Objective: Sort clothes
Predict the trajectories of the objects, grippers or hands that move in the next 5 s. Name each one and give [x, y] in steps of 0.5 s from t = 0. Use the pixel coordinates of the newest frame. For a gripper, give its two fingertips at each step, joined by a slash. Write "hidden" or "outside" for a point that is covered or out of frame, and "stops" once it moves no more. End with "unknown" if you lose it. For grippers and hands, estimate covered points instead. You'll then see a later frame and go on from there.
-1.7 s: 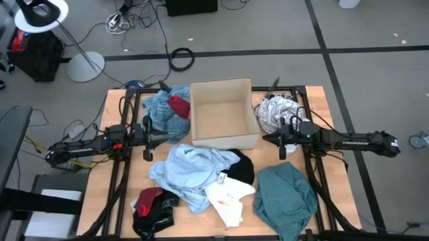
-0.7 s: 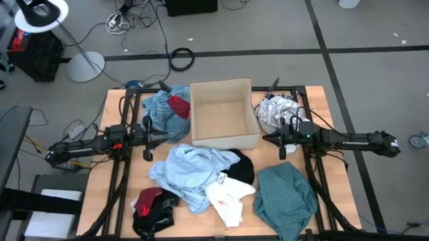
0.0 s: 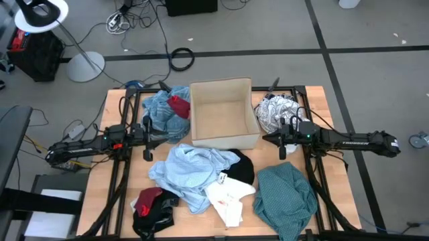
robot's right gripper: [262, 138]/[262, 137] [262, 138]/[262, 137] [262, 138]/[262, 137] [262, 138]/[262, 137] [262, 136]/[262, 135] [262, 132]/[262, 131] [264, 123]/[265, 121] [282, 109]/[285, 102] [298, 112]/[304, 103] [293, 122]/[299, 113] [287, 123]/[293, 116]

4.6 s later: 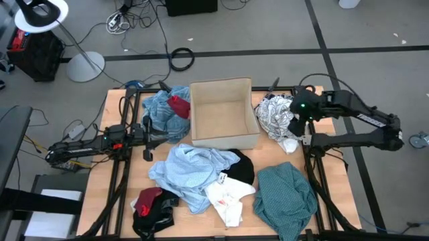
gray and white patterned garment: [279, 117] [279, 117] [280, 117] [283, 112] [275, 91] [258, 62] [242, 72] [229, 100] [225, 120] stops
robot's right gripper: [290, 122]/[296, 114] [285, 123]/[291, 117] [285, 118]/[287, 117] [297, 95]/[298, 95] [299, 64]/[299, 64] [268, 21]/[268, 21] [237, 30]/[237, 30] [227, 67]/[228, 66] [224, 94]/[226, 89] [217, 107]/[219, 101] [219, 102]/[220, 97]

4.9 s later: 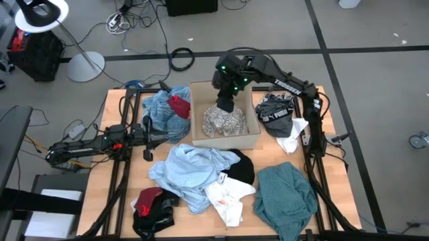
light blue shirt: [192, 174] [192, 174] [192, 174] [192, 174] [192, 174] [192, 174] [192, 167] [191, 151] [200, 117] [213, 82] [217, 79]
robot's left gripper: [168, 134]/[169, 139] [168, 134]/[169, 139] [168, 134]/[169, 139] [167, 129]/[168, 134] [166, 136]/[165, 142] [181, 149]/[181, 155] [184, 156]/[184, 156] [182, 119]/[182, 119] [201, 60]/[201, 60] outside [224, 40]/[224, 40]
robot's right gripper: [217, 103]/[218, 97] [241, 98]/[244, 92] [263, 113]/[266, 107] [252, 148]/[254, 143] [251, 157]/[252, 153] [253, 161]/[254, 157] stops

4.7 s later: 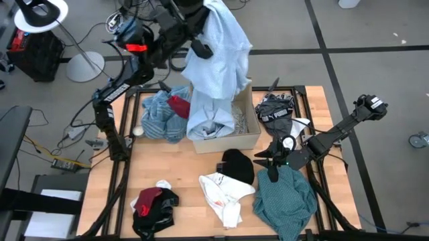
light blue shirt: [217, 70] [218, 85] [218, 100] [218, 112] stops
small black garment: [237, 167] [237, 167] [237, 167] [237, 167] [237, 167] [237, 167] [237, 167] [237, 161] [238, 154] [235, 145] [229, 133]
robot's left gripper: [210, 2]/[210, 2] [220, 65]/[220, 65] [222, 100]/[222, 101] [215, 104]/[217, 110] [215, 108]/[216, 115] [194, 126]/[195, 134] [185, 142]/[186, 150] [181, 149]/[182, 157] [173, 141]/[174, 149] stops
robot's right gripper: [253, 161]/[254, 156] [253, 161]/[254, 156] [253, 161]/[254, 156] [253, 161]/[254, 156] [254, 160]/[255, 156] [249, 164]/[249, 158] [240, 167]/[241, 159] [241, 168]/[242, 166] [248, 151]/[248, 151] [240, 116]/[240, 116] [222, 96]/[223, 94]

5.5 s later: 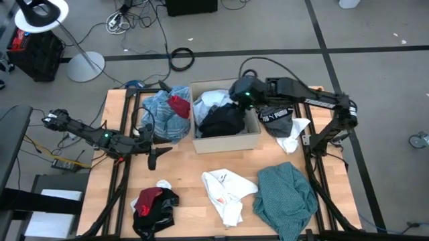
dark red sock: [147, 200] [147, 200] [147, 200] [147, 199] [152, 191] [175, 159] [202, 120] [208, 120] [201, 121] stops
white garment with red print: [227, 194] [227, 194] [227, 194] [227, 194] [227, 194] [227, 194] [227, 194] [227, 194] [229, 189] [231, 186] [234, 183]
robot's left gripper: [171, 141]/[172, 148] [168, 155]/[168, 162] [160, 179]/[161, 186] [157, 188]/[158, 192] [162, 182]/[162, 182] [180, 144]/[180, 144] [205, 110]/[205, 110] [208, 108]/[209, 114] [188, 108]/[190, 115] [169, 138]/[170, 144] [172, 151]/[173, 157]
robot's right gripper: [228, 108]/[232, 101] [251, 132]/[255, 124] [258, 153]/[263, 147] [256, 155]/[261, 149] [259, 163]/[264, 157] [253, 173]/[255, 167] [238, 178]/[240, 170] [232, 179]/[233, 172] [235, 175]/[235, 174] [240, 172]/[240, 172] [240, 170]/[240, 170]

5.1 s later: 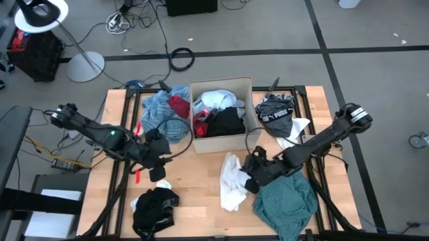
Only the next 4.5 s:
white garment with red print: [234, 182] [236, 156] [240, 126] [235, 112] [225, 113] [225, 116] [228, 115] stops
black underwear with waistband: [155, 212] [155, 212] [155, 212] [155, 212] [155, 212] [155, 211] [159, 199] [167, 179] [176, 159] [184, 140]
white sock: [150, 195] [150, 195] [150, 195] [150, 195] [150, 195] [150, 195] [153, 197] [155, 195] [156, 188] [157, 180]
robot's left gripper: [172, 153]/[173, 160] [165, 167]/[166, 172] [155, 179]/[156, 185] [151, 185]/[152, 190] [150, 200]/[151, 202] [152, 195]/[152, 195] [156, 172]/[156, 172] [160, 147]/[160, 147] [164, 125]/[164, 125] [177, 105]/[177, 105]
robot's right gripper: [240, 169]/[240, 169] [243, 153]/[243, 153] [246, 113]/[246, 113] [237, 89]/[237, 88] [221, 93]/[223, 89] [221, 100]/[225, 91] [241, 112]/[244, 103] [262, 139]/[265, 131] [265, 158]/[269, 151] [268, 172]/[271, 165]

